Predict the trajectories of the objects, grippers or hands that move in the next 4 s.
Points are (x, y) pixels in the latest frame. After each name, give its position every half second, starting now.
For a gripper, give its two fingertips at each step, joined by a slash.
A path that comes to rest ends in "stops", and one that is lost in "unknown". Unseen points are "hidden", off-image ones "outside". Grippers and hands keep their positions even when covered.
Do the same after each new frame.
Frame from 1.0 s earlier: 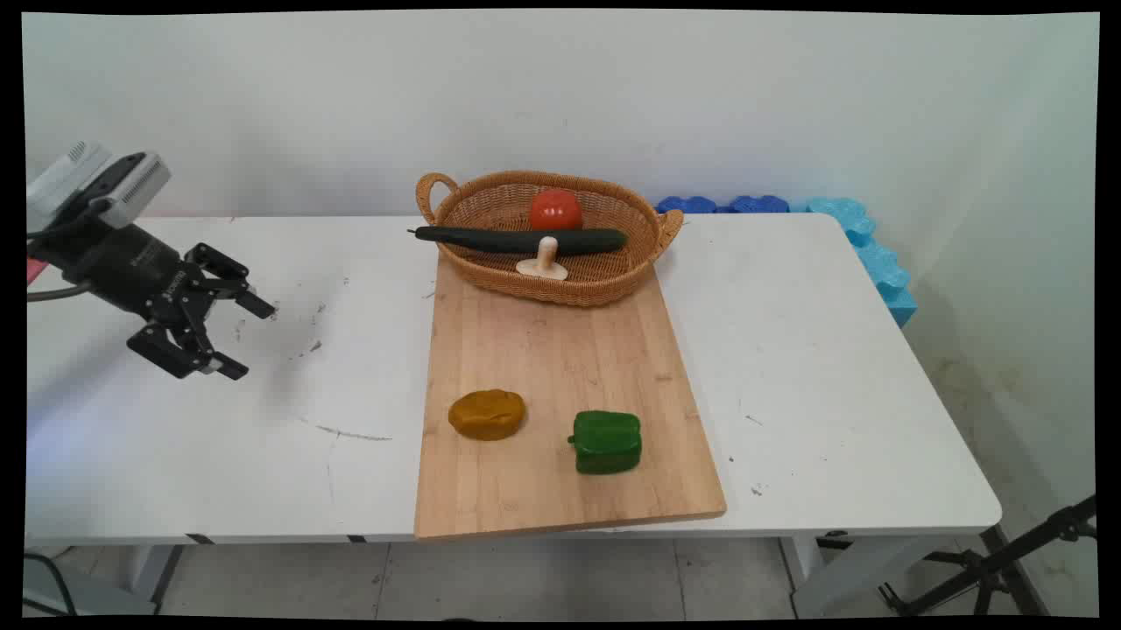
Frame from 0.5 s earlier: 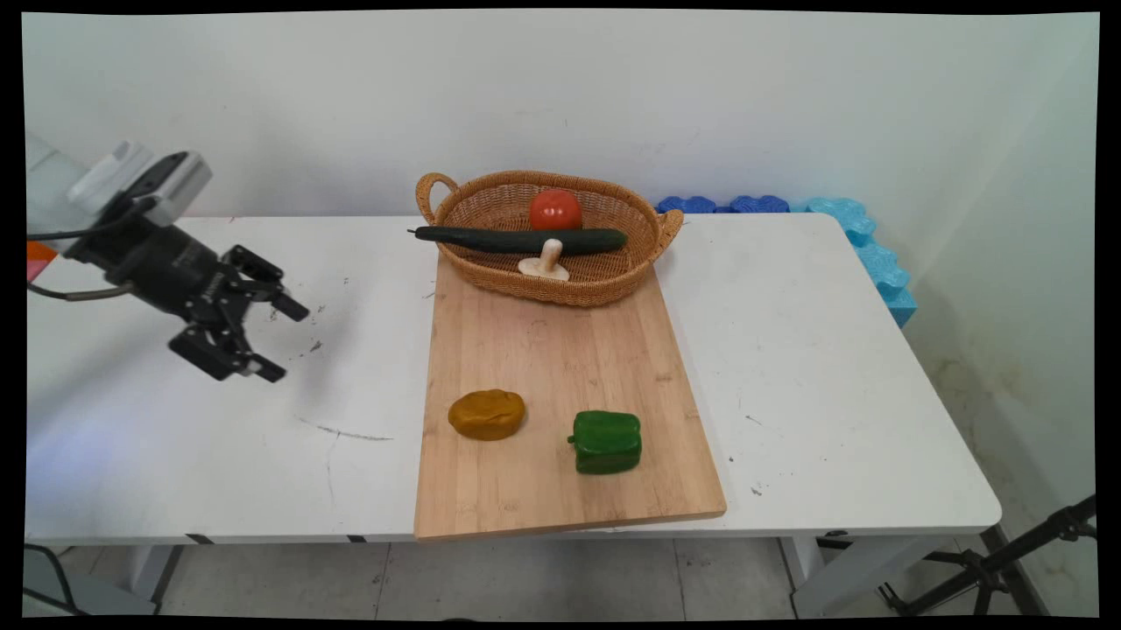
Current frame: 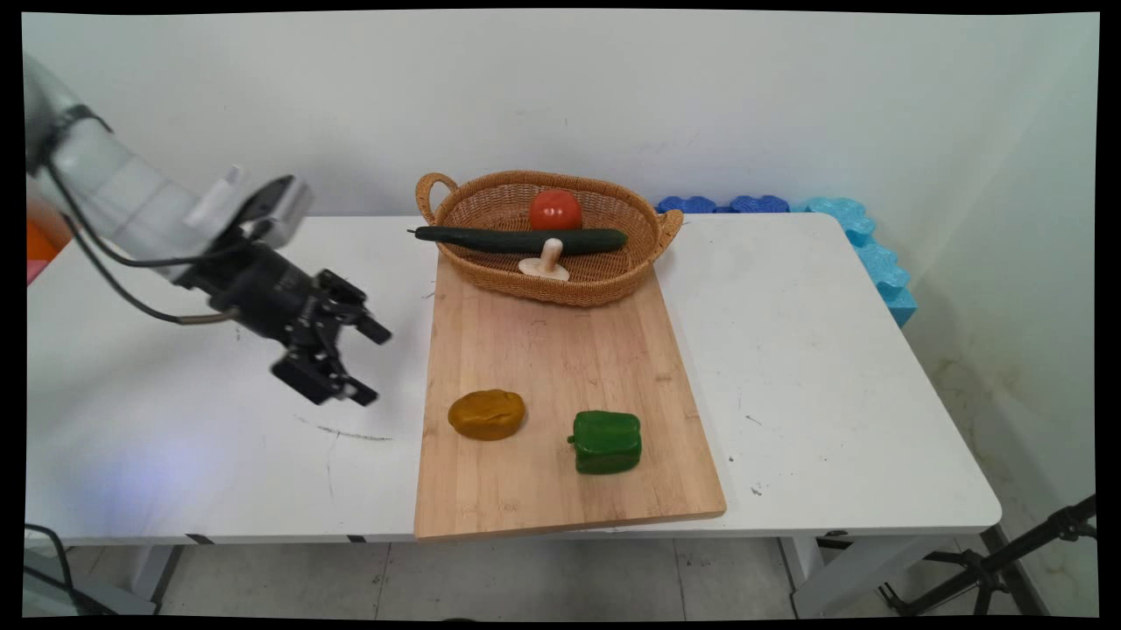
yellow-brown potato: (487, 415) (487, 415) (487, 415) (490, 416) (493, 414) (514, 365) (542, 300) (569, 239) (589, 229)
black robot gripper: (389, 338)/(373, 399) (446, 361)/(439, 422) (478, 376)/(472, 436) (492, 392)/(495, 433) (498, 392)/(501, 430) (517, 344)/(523, 381) (541, 281)/(552, 316) (565, 221)/(581, 255) (584, 210)/(595, 240)

